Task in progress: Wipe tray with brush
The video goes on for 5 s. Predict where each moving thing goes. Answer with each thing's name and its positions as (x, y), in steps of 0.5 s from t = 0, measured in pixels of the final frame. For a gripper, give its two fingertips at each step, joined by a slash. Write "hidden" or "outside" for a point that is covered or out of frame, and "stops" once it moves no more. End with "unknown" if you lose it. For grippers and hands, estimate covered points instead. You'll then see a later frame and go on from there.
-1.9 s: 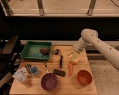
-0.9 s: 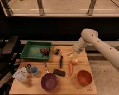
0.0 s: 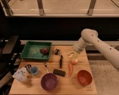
robot's right gripper: (72, 61)/(70, 51) (72, 61)/(70, 50) (68, 59)/(70, 49) (66, 59)/(69, 50) (64, 55)/(68, 47) (63, 55)/(68, 47) (62, 57)/(66, 50) (60, 58)/(65, 51) (58, 59)/(63, 52) (56, 61)/(60, 56) (59, 58)/(60, 57)

